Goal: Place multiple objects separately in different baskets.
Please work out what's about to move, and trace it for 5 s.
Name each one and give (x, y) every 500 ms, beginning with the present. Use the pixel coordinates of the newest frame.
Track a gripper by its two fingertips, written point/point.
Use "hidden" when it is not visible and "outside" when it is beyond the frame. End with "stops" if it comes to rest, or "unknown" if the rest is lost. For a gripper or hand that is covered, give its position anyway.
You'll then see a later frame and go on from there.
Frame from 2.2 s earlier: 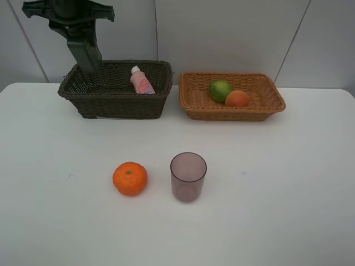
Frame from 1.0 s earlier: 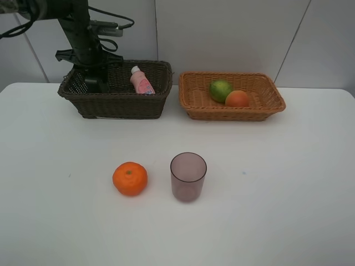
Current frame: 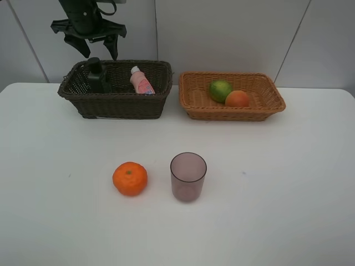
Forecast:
translucent purple cup: (188, 177) (188, 177) (188, 177) (188, 177) (188, 177) (188, 177) (188, 177) (188, 177) (188, 177) (184, 176) (178, 174)
black robot gripper: (87, 57)/(115, 59) (81, 52)/(114, 58) (73, 70)/(110, 78) (65, 119)/(101, 130) (81, 142)/(114, 155) (114, 138)/(140, 149) (141, 142)/(161, 153) (162, 153)/(177, 164) (172, 161)/(183, 173) (173, 168)/(187, 174) (172, 168)/(191, 172)

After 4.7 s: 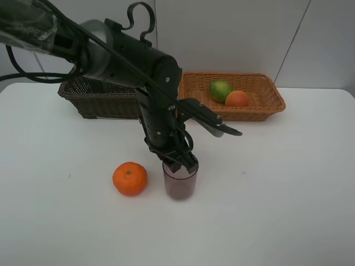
translucent purple cup: (180, 176) (177, 173) (177, 172) (186, 141) (158, 92) (128, 66) (119, 69) (118, 76) (118, 84) (128, 86) (135, 91)
black robot gripper: (174, 171)/(191, 172) (171, 167)/(191, 172) (170, 165)/(192, 171) (178, 134)/(204, 133) (147, 86)/(175, 80) (117, 62)/(143, 55) (107, 66)/(131, 61) (105, 72)/(128, 71) (104, 79)/(125, 81) (102, 70)/(135, 78) (121, 132)/(135, 145)

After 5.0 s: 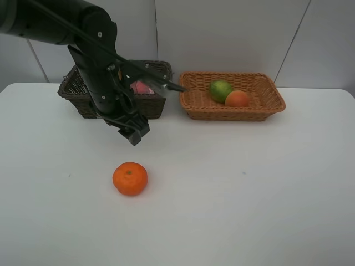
bright orange mandarin: (130, 178) (130, 178) (130, 178) (130, 178) (130, 178) (130, 180) (131, 180) (131, 180) (132, 179) (142, 160) (166, 119)
black robot gripper: (121, 132)/(135, 145) (121, 157)/(135, 169) (120, 160)/(131, 176) (120, 158)/(125, 179) (123, 165)/(123, 188) (126, 171)/(120, 196) (128, 173)/(120, 198) (129, 174)/(121, 199) (130, 174)/(122, 200) (138, 158)/(139, 181) (158, 121)/(177, 135)

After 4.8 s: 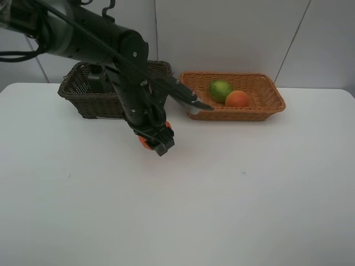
bright orange mandarin: (155, 135) (184, 95) (201, 82) (204, 91) (203, 95) (201, 97) stops
black robot gripper: (150, 136)/(163, 155) (171, 98)/(198, 106) (188, 86)/(215, 90) (193, 94)/(219, 98) (190, 97)/(221, 103) (188, 86)/(220, 93) (186, 73)/(218, 80) (160, 57)/(191, 63) (52, 47)/(93, 50) outside outside

